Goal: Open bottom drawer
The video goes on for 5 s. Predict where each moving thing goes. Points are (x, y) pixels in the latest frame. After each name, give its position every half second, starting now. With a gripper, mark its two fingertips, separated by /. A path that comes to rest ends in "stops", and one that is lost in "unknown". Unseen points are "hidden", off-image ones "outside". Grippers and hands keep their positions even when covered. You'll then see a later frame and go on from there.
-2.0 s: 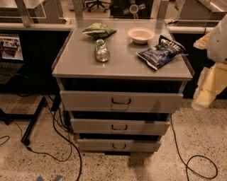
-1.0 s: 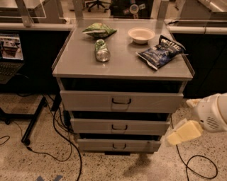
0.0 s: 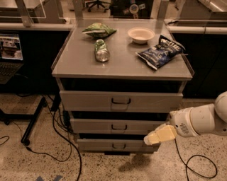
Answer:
white robot gripper with yellow fingers: (146, 141)/(171, 113) (142, 144)/(168, 120) (138, 146)/(165, 127) (135, 149)/(162, 134) (134, 151)/(160, 140) (133, 154)/(157, 147) (132, 156)/(156, 150) (137, 154)/(152, 151) (139, 153)/(149, 150) (141, 152)/(147, 150) (143, 151)/(144, 149)

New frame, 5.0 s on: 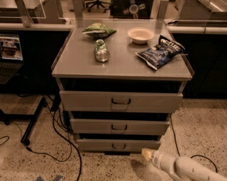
white robot gripper with yellow fingers: (143, 151)/(144, 149) (143, 152)/(144, 150) (143, 151)/(145, 150) (143, 150)/(145, 148) (143, 146)/(145, 145) (144, 142)/(146, 140) (140, 138)/(142, 137) (140, 138)/(143, 137) (139, 138)/(142, 137) (141, 139)/(143, 138) (144, 143)/(146, 141)

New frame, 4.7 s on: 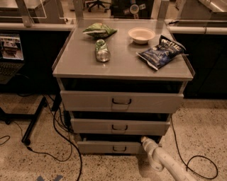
white robot gripper with yellow fingers: (142, 139)/(144, 138) (146, 144)/(147, 143) (148, 147)/(150, 146) (148, 147)/(150, 145) (146, 146)/(148, 144) (147, 146)/(149, 144) (148, 145)/(150, 142) (147, 144)/(149, 142) (145, 143)/(148, 141) (144, 144)/(146, 142) (143, 146)/(144, 144)

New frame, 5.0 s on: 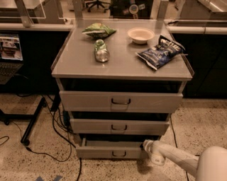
grey drawer with black handle: (119, 149) (119, 150) (119, 153) (119, 153) (119, 154) (119, 157) (119, 160) stops
white robot gripper with yellow fingers: (143, 146)/(144, 144) (144, 148)/(146, 146) (146, 152)/(148, 150) (145, 152)/(146, 150) (143, 155)/(145, 153) (143, 160)/(145, 158) (146, 166)/(148, 164) (150, 161)/(152, 159) (153, 152)/(156, 150) (154, 146)/(157, 145) (154, 147)/(157, 146)

